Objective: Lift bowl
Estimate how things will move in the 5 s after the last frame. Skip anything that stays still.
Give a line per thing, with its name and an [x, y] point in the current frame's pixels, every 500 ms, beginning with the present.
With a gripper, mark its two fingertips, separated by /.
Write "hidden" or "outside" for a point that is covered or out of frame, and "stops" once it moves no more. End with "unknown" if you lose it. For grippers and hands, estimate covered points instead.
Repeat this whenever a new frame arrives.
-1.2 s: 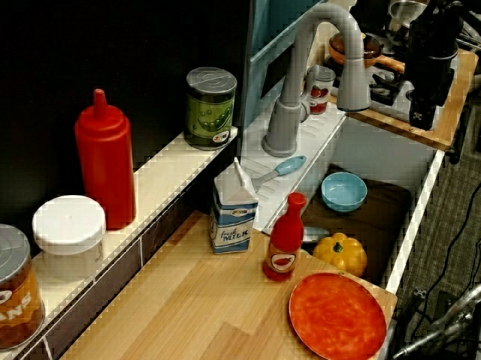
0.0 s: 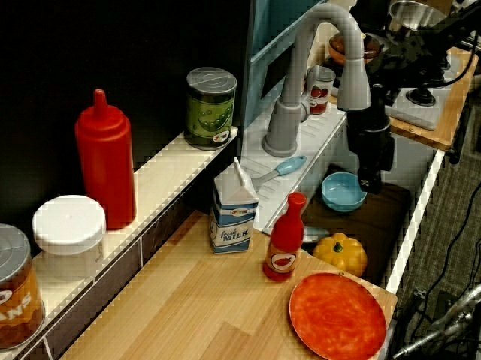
light blue bowl: [344, 192] [344, 192] [344, 192] [344, 192] [344, 192] [344, 192] [344, 192] [344, 192] [345, 193] [349, 194] [359, 195]
black robot gripper: [369, 191]/[384, 169] [374, 198]/[379, 172] [379, 205]/[374, 174] [373, 202]/[364, 169] [360, 193]/[349, 159] [353, 196]/[343, 161] [352, 201]/[343, 167] [353, 207]/[345, 174] [354, 216]/[346, 183] [355, 227]/[345, 195] [356, 228]/[348, 199]

